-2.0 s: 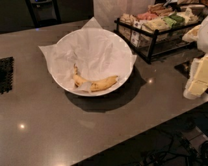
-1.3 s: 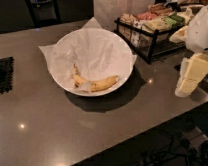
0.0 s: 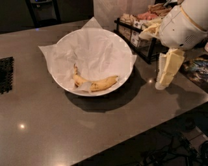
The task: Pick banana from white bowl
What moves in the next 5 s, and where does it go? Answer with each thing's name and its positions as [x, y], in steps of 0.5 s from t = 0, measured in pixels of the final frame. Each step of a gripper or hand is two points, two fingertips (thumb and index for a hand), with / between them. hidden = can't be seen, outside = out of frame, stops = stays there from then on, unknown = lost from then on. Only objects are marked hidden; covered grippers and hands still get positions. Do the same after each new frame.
yellow banana: [94, 84] [94, 84] [94, 84] [94, 84] [94, 84] [94, 84] [94, 84] [94, 84] [94, 83] [94, 79] [93, 79]
white bowl: [92, 63] [92, 63] [92, 63] [92, 63] [92, 63] [92, 63] [92, 63] [92, 63] [90, 61] [90, 59] [90, 59]
white paper liner: [89, 59] [89, 59] [89, 59] [89, 59] [89, 59] [89, 59] [89, 59] [89, 59] [90, 59] [91, 56] [89, 55]
robot gripper: [140, 36]/[159, 87] [126, 30]/[148, 82] [105, 30]/[132, 79] [88, 44]/[117, 83] [81, 53]/[106, 83] [82, 59]/[100, 84] [90, 64]/[105, 89] [98, 74]/[109, 95] [103, 77]/[112, 94] [103, 64]/[111, 80] [98, 52]/[108, 70]

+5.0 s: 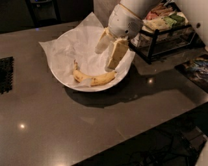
robot gripper: [98, 52]/[108, 70] [92, 53]/[102, 71] [90, 58]/[100, 74] [90, 63]/[99, 78] [92, 68]/[99, 82] [92, 72]/[98, 85] [92, 76]/[98, 87] [91, 78]/[98, 88] [91, 79]/[97, 89] [92, 80]/[98, 88] [97, 76]/[101, 85]
human hand: outside outside outside outside outside outside [79, 10]/[81, 12] [31, 14]/[29, 16] outside outside outside

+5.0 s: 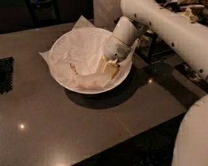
yellow banana: [94, 79] [93, 72] [93, 69] [91, 74] [90, 77] [91, 78] [91, 79] [94, 80] stops
white paper liner: [89, 57] [86, 52] [84, 51] [86, 54] [87, 57] [87, 57] [87, 58] [89, 57] stops
robot gripper: [97, 76]/[101, 85] [96, 69]/[100, 78] [96, 66]/[100, 75] [93, 71]/[97, 79] [92, 74]/[96, 83] [92, 74]/[97, 84] [92, 75]/[97, 85] [92, 74]/[99, 87] [93, 70]/[99, 88] [94, 68]/[99, 87] [95, 68]/[98, 83]

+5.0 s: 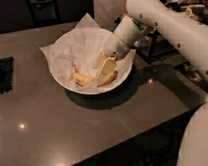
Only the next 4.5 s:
yellow banana: [94, 80] [94, 80] [94, 80] [93, 80] [93, 80] [93, 79] [92, 77] [92, 73] [94, 69] [97, 61]
robot gripper: [95, 68]/[98, 83] [94, 70]/[97, 85] [94, 71]/[97, 86] [94, 75]/[96, 85] [94, 77]/[97, 85] [94, 76]/[97, 84] [95, 73]/[98, 82] [95, 68]/[98, 79] [98, 65]/[102, 76] [103, 55]/[107, 68]

